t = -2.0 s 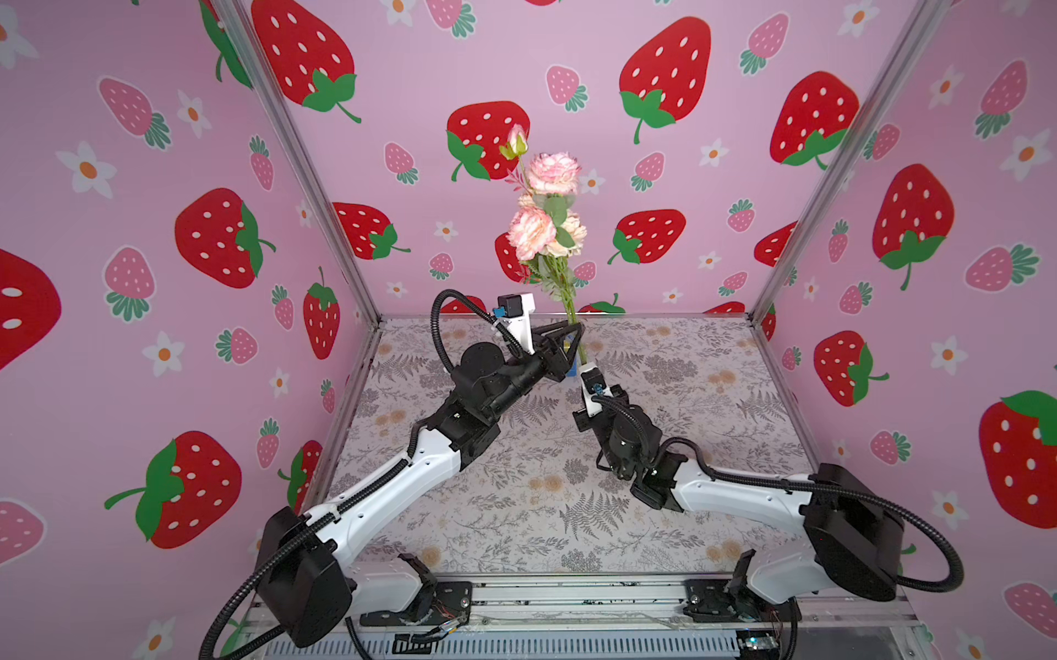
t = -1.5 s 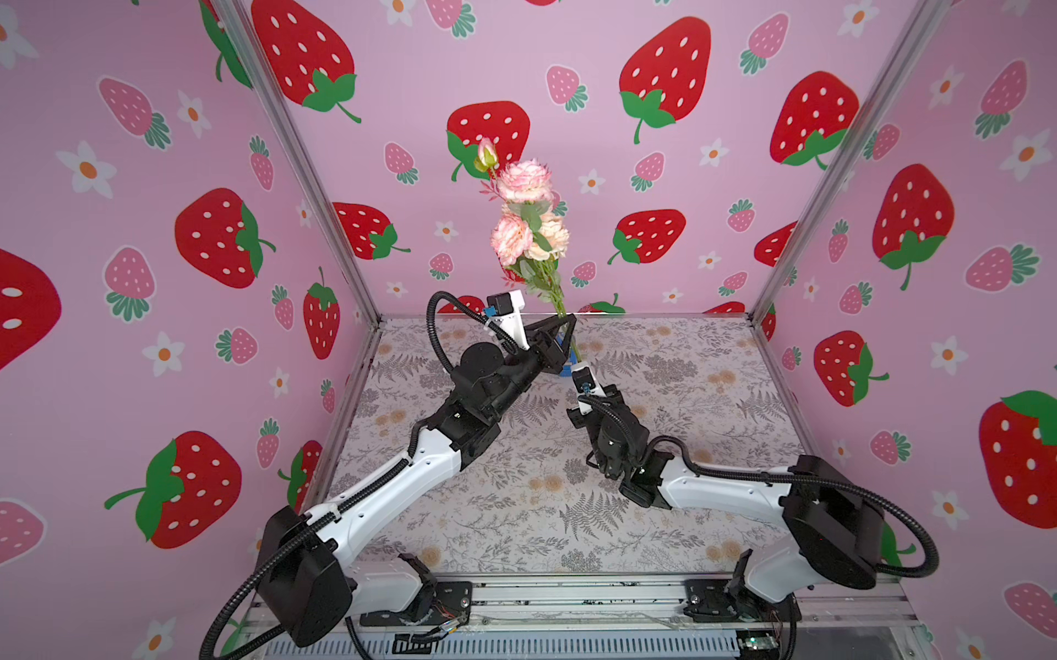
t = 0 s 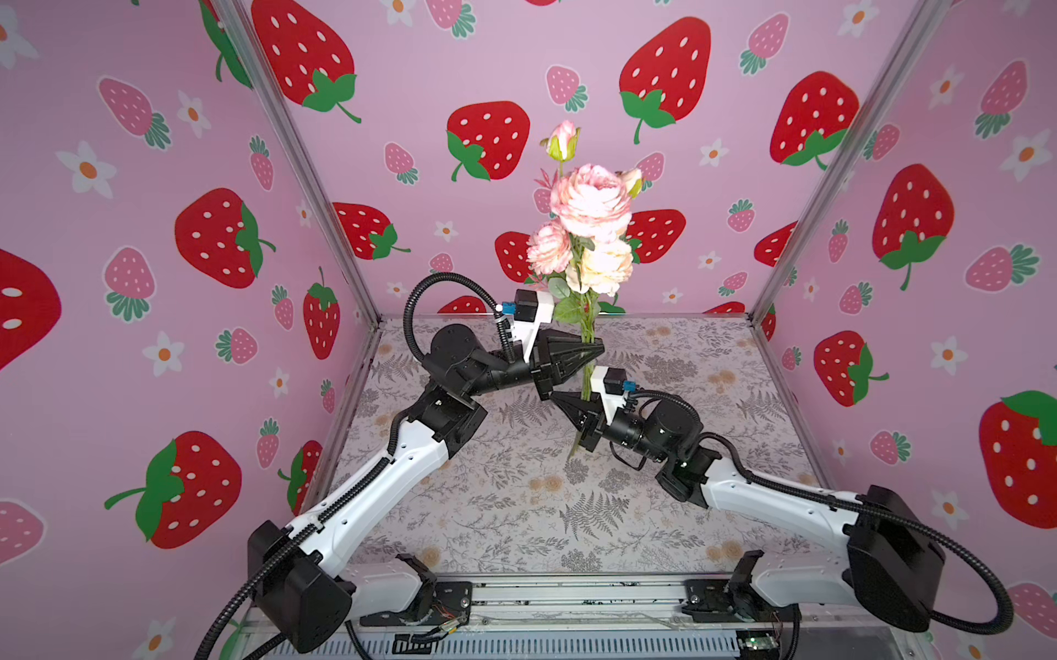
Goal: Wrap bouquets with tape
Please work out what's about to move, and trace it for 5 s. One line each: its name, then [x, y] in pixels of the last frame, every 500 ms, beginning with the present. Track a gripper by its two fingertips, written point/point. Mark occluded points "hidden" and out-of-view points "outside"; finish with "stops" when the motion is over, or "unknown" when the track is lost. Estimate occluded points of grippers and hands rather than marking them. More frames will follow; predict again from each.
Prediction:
pink rose bouquet: [586, 257] [618, 248] [588, 257] [583, 258] [572, 260] [559, 259] [584, 255] [593, 280] [581, 280] [568, 277] [580, 287]
robot's left gripper: [603, 346]/[604, 349] [575, 325]/[598, 348] [585, 329]/[609, 341] [584, 326]/[609, 340] [587, 319]/[605, 326] [591, 319]/[596, 320] [608, 326]/[611, 330] [599, 332]/[614, 357] [579, 338]/[600, 354] [597, 343]/[598, 344] [590, 350]/[593, 352]
robot's right gripper: [552, 394]/[552, 393] [578, 369]/[578, 369] [591, 366]/[591, 366] [592, 362]/[593, 362] [589, 367]/[590, 367] [593, 364]/[594, 364] [566, 373]/[600, 352] [568, 379]/[569, 379] [578, 372]/[579, 372] [572, 376]/[575, 375] [563, 409]/[600, 373]

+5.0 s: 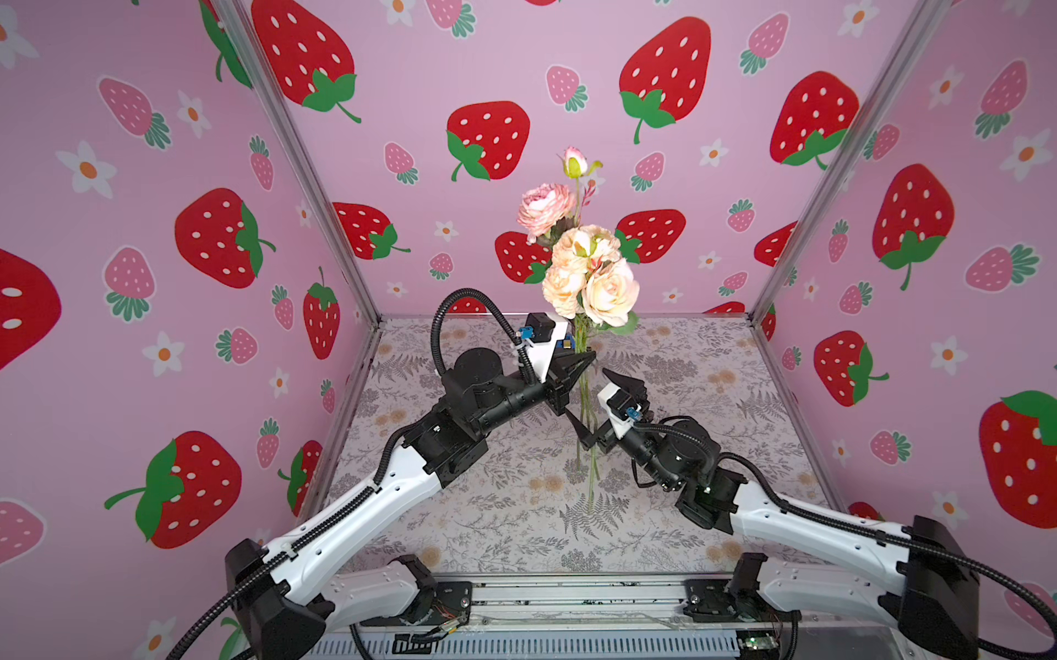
pink rose bouquet: [580, 287] [552, 264] [542, 238] [542, 248] [546, 242] [542, 232] [544, 229] [544, 228] [520, 231] [522, 238] [523, 239]
robot's left gripper: [590, 350]/[593, 352] [575, 336]/[577, 338] [564, 306]/[567, 308] [565, 312]/[568, 314] [572, 317]/[575, 320] [573, 308]/[576, 310] [575, 310]/[578, 311] [568, 312]/[571, 313] [552, 303]/[554, 304] stops
robot's right gripper: [563, 409]/[600, 373] [558, 444]/[586, 402] [561, 461]/[585, 414] [544, 412]/[577, 374] [541, 397]/[570, 371] [563, 390]/[588, 368] [562, 394]/[576, 377] [568, 394]/[582, 377] [549, 383]/[578, 356] [545, 361]/[568, 343] [553, 353]/[554, 352]

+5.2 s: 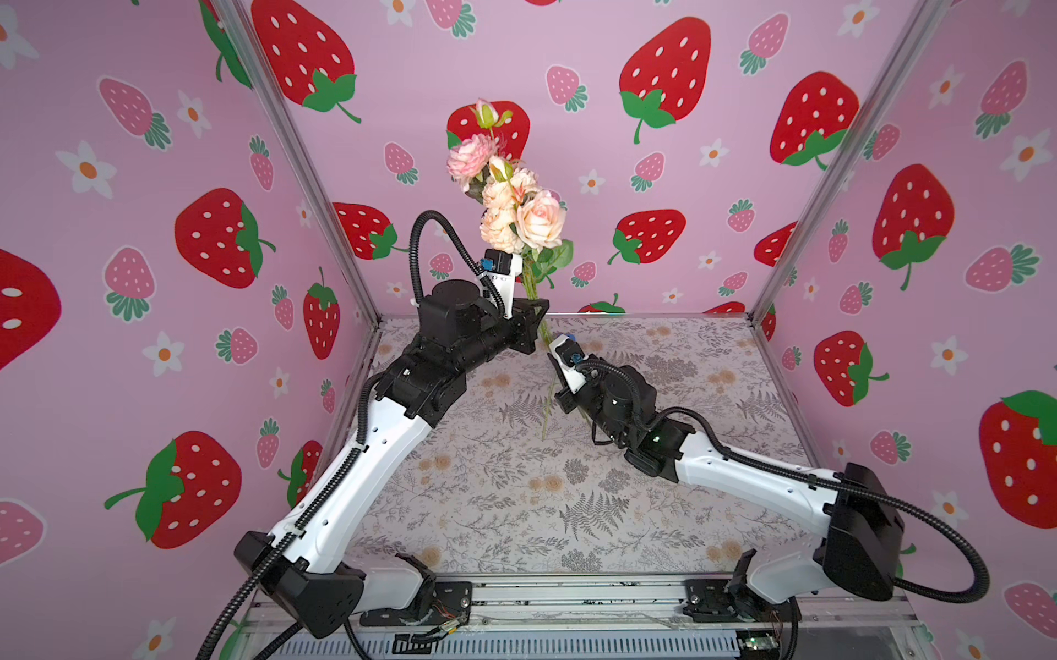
pink rose bouquet: [522, 238] [523, 241] [527, 250] [527, 249] [525, 250] [519, 257] [516, 257] [517, 253] [521, 251] [518, 264] [557, 294]
robot's left gripper: [546, 303]/[549, 304] [544, 303]/[561, 307] [533, 324]/[554, 328] [553, 321]/[565, 324] [563, 319]/[565, 320] [557, 319]/[559, 319] [550, 321]/[553, 321] [549, 325]/[551, 325] [566, 338]/[568, 338] [556, 329]/[558, 329] [526, 347]/[550, 349]
robot's right gripper: [551, 354]/[553, 352] [555, 358]/[556, 357] [554, 360]/[555, 359] [550, 362]/[551, 361] [554, 362]/[560, 359] [550, 367]/[563, 360] [543, 376]/[557, 367] [553, 371]/[554, 371] [568, 390]/[568, 389] [556, 383]/[558, 382] [592, 398]/[593, 398]

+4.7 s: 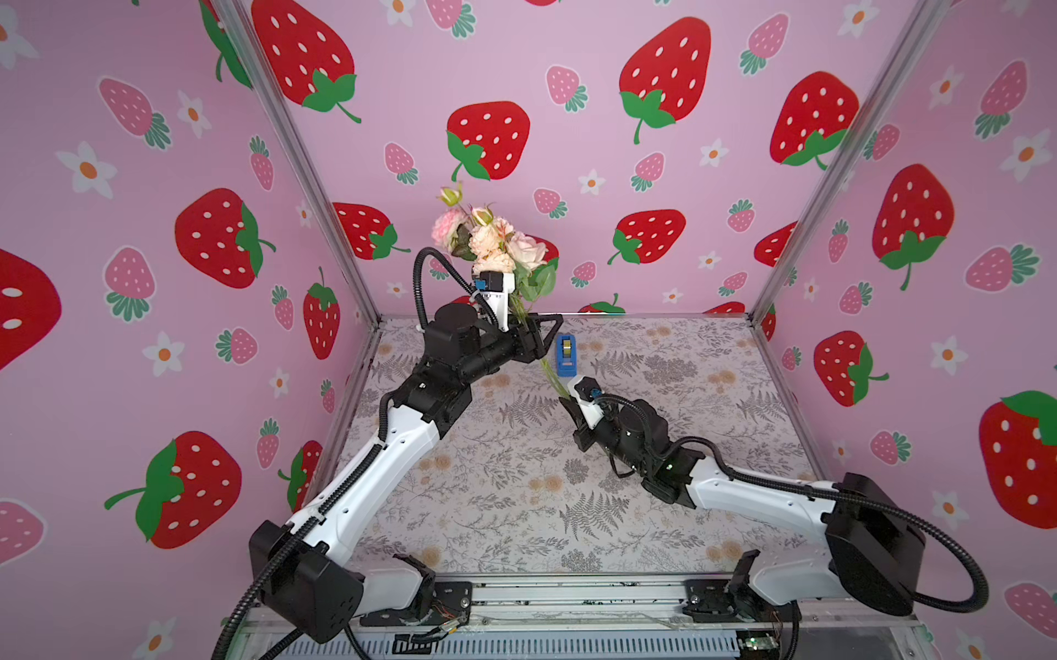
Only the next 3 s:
pink rose bouquet: [509, 287] [598, 299] [619, 360] [608, 383] stops
robot's left gripper: [540, 316]/[562, 319] [520, 374]/[544, 376] [503, 400]/[528, 400] [475, 404]/[507, 401] [419, 403]/[463, 392] [406, 422]/[447, 414] [416, 413]/[454, 408]
robot's right gripper: [563, 397]/[564, 396] [608, 399]/[609, 399] [627, 429]/[628, 429] [632, 412]/[657, 413] [682, 384]/[719, 384] [702, 404]/[741, 409] [705, 402]/[747, 409]

